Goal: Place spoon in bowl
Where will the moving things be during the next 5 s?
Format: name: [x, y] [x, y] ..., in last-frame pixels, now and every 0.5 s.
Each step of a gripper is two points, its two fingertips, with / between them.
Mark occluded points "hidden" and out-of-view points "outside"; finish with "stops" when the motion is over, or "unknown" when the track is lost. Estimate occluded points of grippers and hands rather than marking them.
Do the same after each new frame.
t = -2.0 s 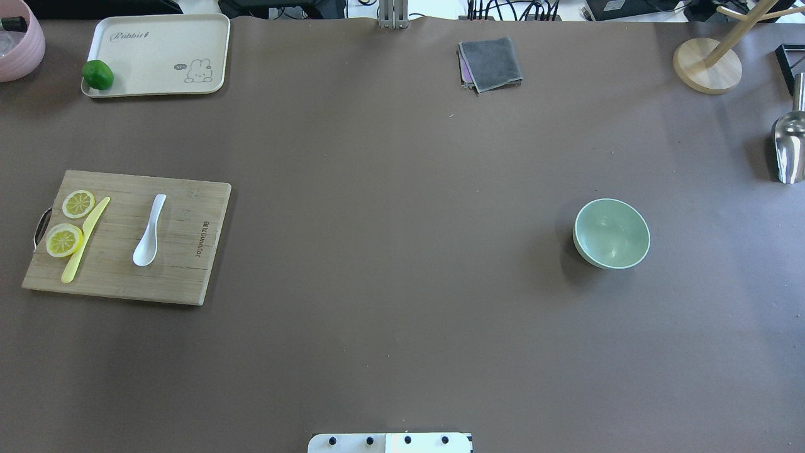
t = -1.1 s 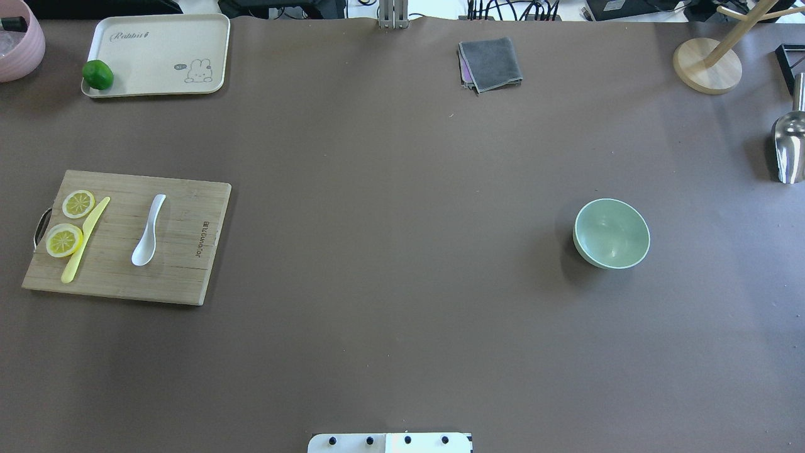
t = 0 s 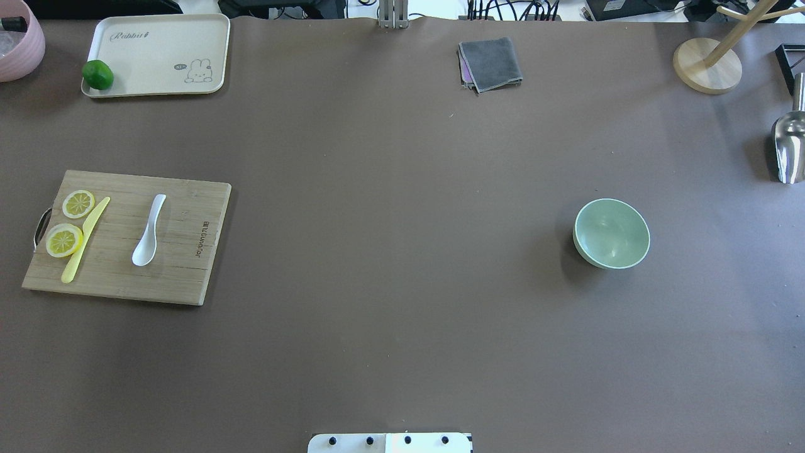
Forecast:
white ceramic spoon: [148, 233] [148, 233] [148, 233] [148, 233] [148, 233] [148, 233] [148, 233] [148, 233] [148, 233] [150, 232] [175, 219]
light green bowl: [611, 234] [611, 234] [611, 234] [611, 234] [611, 234] [611, 234] [606, 236] [597, 240] [517, 223] [425, 251] [401, 260]
robot's left gripper: outside outside outside outside [8, 164]/[57, 169] [61, 179]/[109, 186] [77, 192]/[125, 200] [97, 202]/[142, 211] [123, 212]/[160, 219] [143, 221]/[161, 225] [176, 210]/[184, 211]
robot's right gripper: outside outside outside [784, 176]/outside [689, 197]/[732, 192] [632, 214]/[674, 210] [622, 229]/[645, 226] [613, 227]/[615, 227] [531, 219]/[533, 219] [460, 246]/[462, 246] [433, 254]/[435, 254]

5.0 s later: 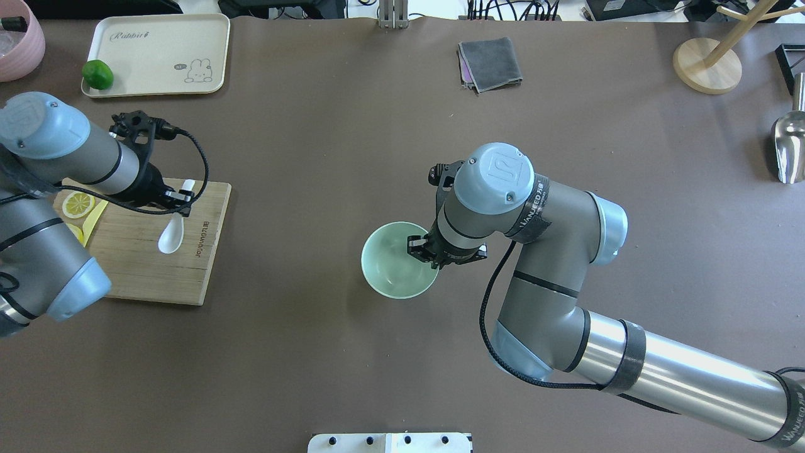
white ceramic spoon: [176, 219] [308, 223] [393, 250] [402, 244] stops
robot's left gripper: [180, 208]/[188, 210] [310, 212]/[319, 212] [391, 238]/[401, 238] [313, 211]/[358, 212] [137, 136]/[183, 149] outside outside outside outside outside outside
robot's right gripper: [433, 254]/[435, 254] [422, 234]/[440, 236] [523, 170]/[567, 178] [607, 151]/[651, 159] [706, 136]/[749, 134] outside outside outside outside outside outside

